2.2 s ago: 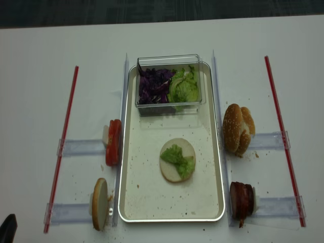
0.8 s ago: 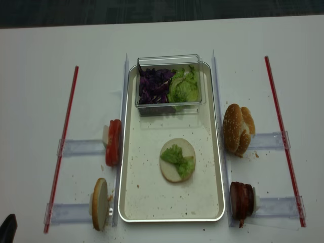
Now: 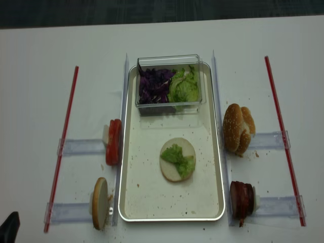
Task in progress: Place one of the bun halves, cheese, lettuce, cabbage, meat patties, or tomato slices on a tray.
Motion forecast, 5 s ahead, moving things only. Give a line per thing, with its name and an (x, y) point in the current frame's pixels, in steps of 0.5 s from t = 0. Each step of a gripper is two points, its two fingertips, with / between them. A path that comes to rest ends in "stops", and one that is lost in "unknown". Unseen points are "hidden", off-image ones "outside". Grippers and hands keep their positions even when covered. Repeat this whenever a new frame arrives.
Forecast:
black robot gripper: (0, 215)/(17, 212) (0, 242)/(31, 237) (8, 242)/(42, 242) (15, 205)/(50, 205) (29, 157)/(62, 158) (39, 132)/(71, 133) (59, 133)/(90, 136) (88, 136)/(117, 141) (103, 135)/(131, 139) (109, 134)/(135, 136) (110, 140)/(134, 143)

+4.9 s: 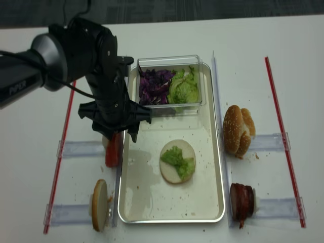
red tomato slice: (116, 142) (116, 142) (116, 142) (116, 140) (116, 133) (147, 131) (182, 132) (181, 138) (181, 147) (182, 155) (182, 157)
black robot gripper: (110, 140)/(135, 142) (111, 141)/(129, 144) (112, 141)/(122, 143) (113, 139)/(116, 140) (111, 132)/(115, 132) (143, 131)/(147, 128) (180, 134)/(184, 127) (180, 140)/(184, 133) (180, 148)/(184, 142) (181, 155)/(185, 149) (181, 157)/(184, 151)

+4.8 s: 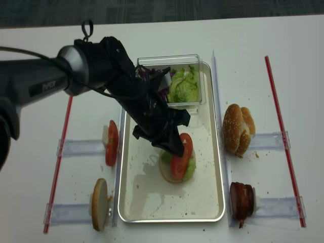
red tomato slice: (182, 156) (181, 159) (177, 163) stops
black robot gripper: (181, 156)/(184, 150) (178, 158)/(186, 152) (165, 157)/(191, 155) (159, 157)/(185, 153) (154, 149)/(181, 145) (137, 135)/(166, 138) (117, 128)/(147, 136) (92, 122)/(124, 128) (55, 117)/(90, 115) (29, 127)/(65, 125) (18, 158)/(57, 155)

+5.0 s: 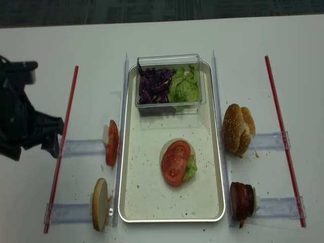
black robot gripper: (17, 160)/(57, 158) (3, 220)/(41, 203) (0, 241)/(32, 238) (0, 215)/(31, 212) (0, 216)/(20, 214) stops

